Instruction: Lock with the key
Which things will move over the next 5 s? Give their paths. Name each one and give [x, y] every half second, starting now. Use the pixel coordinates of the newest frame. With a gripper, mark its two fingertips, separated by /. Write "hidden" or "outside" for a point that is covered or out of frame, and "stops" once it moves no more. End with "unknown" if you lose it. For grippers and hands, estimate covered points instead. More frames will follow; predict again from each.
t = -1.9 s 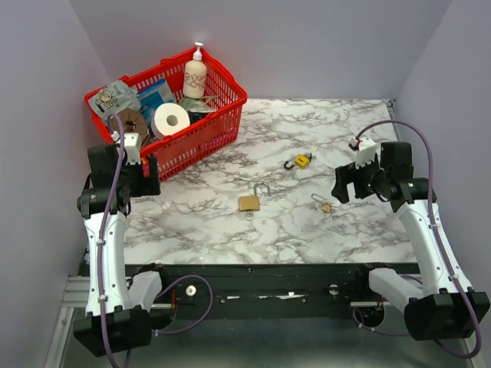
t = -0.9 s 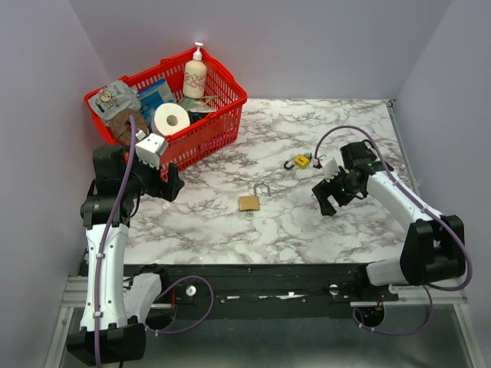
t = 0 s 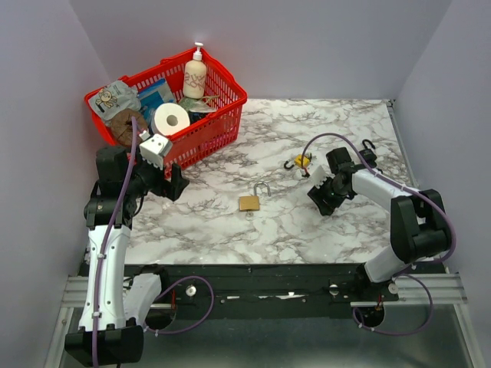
small brass padlock: [322, 204] hidden [315, 200] [293, 205] [277, 225] [275, 227] [275, 227] [274, 230] [267, 210] [268, 205] [271, 205]
robot's left gripper: [168, 167]/[189, 180] [171, 167]/[192, 180] [186, 167]/[204, 186] [241, 178]/[245, 206] [270, 202]/[268, 227] [273, 216]/[272, 232] [273, 222]/[273, 230] [271, 230]/[271, 230] [260, 213]/[260, 213] [259, 208]/[259, 208] [265, 205]/[265, 205]
robot's right gripper: [322, 214]/[330, 203] [322, 212]/[328, 204] [318, 208]/[322, 203] [299, 214]/[301, 208] [287, 233]/[287, 226] [285, 236]/[285, 229] [285, 237]/[284, 230] [285, 242]/[283, 224] [295, 210]/[300, 186] [295, 209]/[296, 180] [283, 216]/[281, 200]

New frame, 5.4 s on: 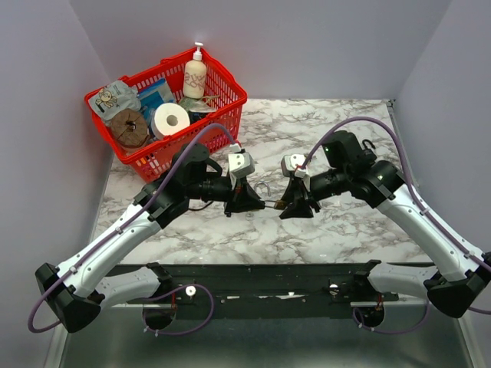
small brass padlock: [272, 204] [271, 206] [273, 210] [275, 213] [276, 200] [280, 159] [284, 141] [279, 143] [276, 144] [275, 145] [270, 147]
robot's left gripper: [266, 206]/[266, 206] [267, 208]/[267, 208] [269, 210]/[269, 210] [274, 216]/[274, 216] [274, 216]/[274, 216] [240, 160]/[255, 177] [254, 144]/[271, 140] [269, 140]/[282, 134] [273, 142]/[283, 138] [273, 144]/[281, 140] [274, 143]/[279, 141]
robot's right gripper: [280, 217]/[277, 205] [278, 212]/[277, 208] [279, 214]/[279, 210] [281, 221]/[280, 218] [281, 221]/[280, 218] [282, 174]/[283, 172] [285, 149]/[288, 147] [275, 154]/[278, 152] [274, 152]/[277, 151] [273, 153]/[276, 151] [271, 155]/[277, 151]

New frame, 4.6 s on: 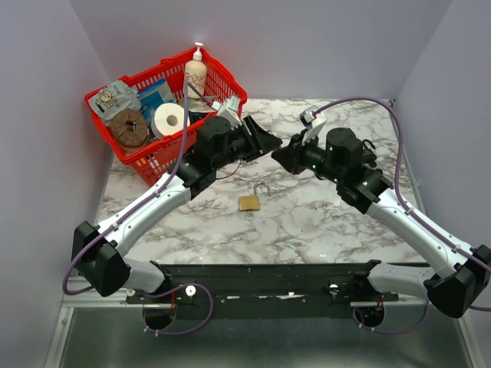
small brass padlock: [275, 145] [268, 147] [259, 149] [259, 149] [259, 150] [258, 150] [257, 147] [254, 140] [250, 132] [240, 146] [205, 192]
small silver key: hidden hidden [268, 159] [267, 160] [267, 161] [267, 161] [266, 161] [265, 162] [263, 164] [264, 167] [265, 170]
robot's left gripper: [273, 144]/[281, 140] [269, 143]/[273, 140] [260, 145]/[265, 143] [261, 145]/[265, 143] [260, 147]/[264, 145] [258, 147]/[263, 144] [259, 146]/[263, 144] [259, 146]/[263, 144] [257, 144]/[262, 142] [246, 129]/[250, 127] [203, 193]/[209, 193]
robot's right gripper: [273, 153]/[276, 151] [268, 158]/[279, 151] [266, 164]/[271, 160] [264, 161]/[268, 158] [264, 162]/[270, 158] [270, 161]/[277, 156] [263, 167]/[269, 163] [263, 164]/[265, 162] [263, 162]/[263, 162] [264, 174]/[264, 174] [266, 175]/[266, 175]

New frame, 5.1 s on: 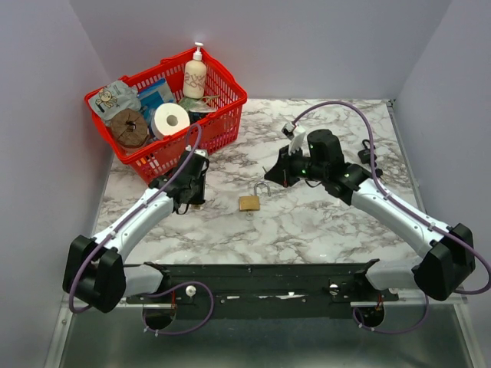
small brass padlock: [196, 201] [189, 212] stops
small silver key: [265, 170] [265, 170] [265, 169] [254, 178] [227, 201] [209, 210] hidden hidden [199, 217] stops
robot's left gripper: [195, 197]/[201, 198] [186, 207]/[192, 207] [183, 212]/[198, 211] [191, 199]/[212, 199] [169, 159]/[194, 156] [146, 158]/[167, 146] [148, 165]/[167, 152] [150, 168]/[169, 155] [149, 166]/[168, 153] [136, 148]/[158, 137] [136, 149]/[159, 136]
robot's right gripper: [265, 176]/[265, 176] [266, 175]/[266, 175] [266, 175]/[266, 175] [263, 179]/[263, 179] [226, 204]/[226, 204] [207, 214]/[207, 214] [202, 218]/[202, 218] [200, 220]/[203, 220] [199, 211]/[213, 210] [235, 194]/[259, 192] [242, 196]/[266, 196]

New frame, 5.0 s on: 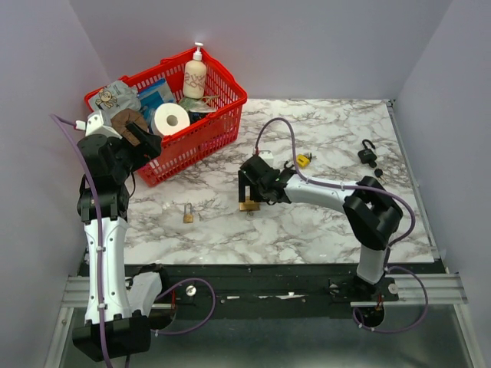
large brass padlock: [252, 199] [252, 199] [251, 201] [249, 205] [249, 211] [248, 210] [248, 209] [254, 213] [261, 215] [262, 215] [259, 220]
robot's left gripper: [136, 149]/[159, 136] [136, 149]/[159, 137] [135, 151]/[158, 139] [135, 149]/[159, 139] [141, 147]/[164, 138] [141, 147]/[164, 137] [141, 146]/[164, 137] [143, 146]/[166, 137] [165, 150]/[188, 163] [219, 196]/[221, 225] [244, 202]/[242, 223]
robot's right gripper: [242, 196]/[266, 196] [238, 199]/[262, 197] [235, 205]/[258, 201] [241, 212]/[258, 203] [241, 222]/[255, 204] [240, 221]/[256, 204] [240, 218]/[257, 205] [243, 216]/[257, 205] [261, 230]/[268, 214] [268, 227]/[267, 209] [267, 233]/[264, 216]

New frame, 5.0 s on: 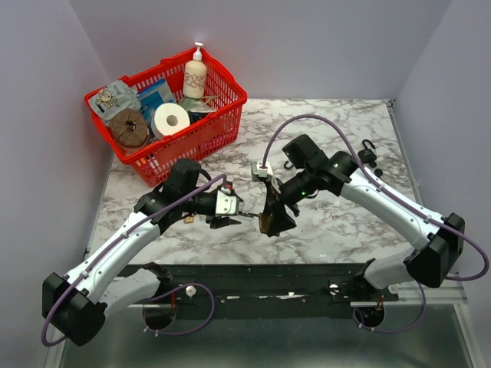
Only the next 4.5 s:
large brass padlock: [259, 220] [257, 221] [258, 217] [259, 208] [264, 197] [268, 192] stops
robot's left gripper: [244, 202]/[242, 223] [249, 211]/[248, 219] [247, 218]/[247, 218] [245, 215]/[245, 216] [254, 198]/[254, 198] [256, 198]/[256, 198] [258, 196]/[258, 196] [259, 195]/[259, 197] [251, 191]/[252, 204] [252, 198]/[252, 200]
robot's right gripper: [267, 233]/[264, 216] [264, 234]/[261, 217] [264, 233]/[260, 217] [270, 222]/[267, 200] [275, 213]/[272, 185] [275, 207]/[273, 190] [272, 204]/[270, 192] [272, 202]/[271, 196] stops

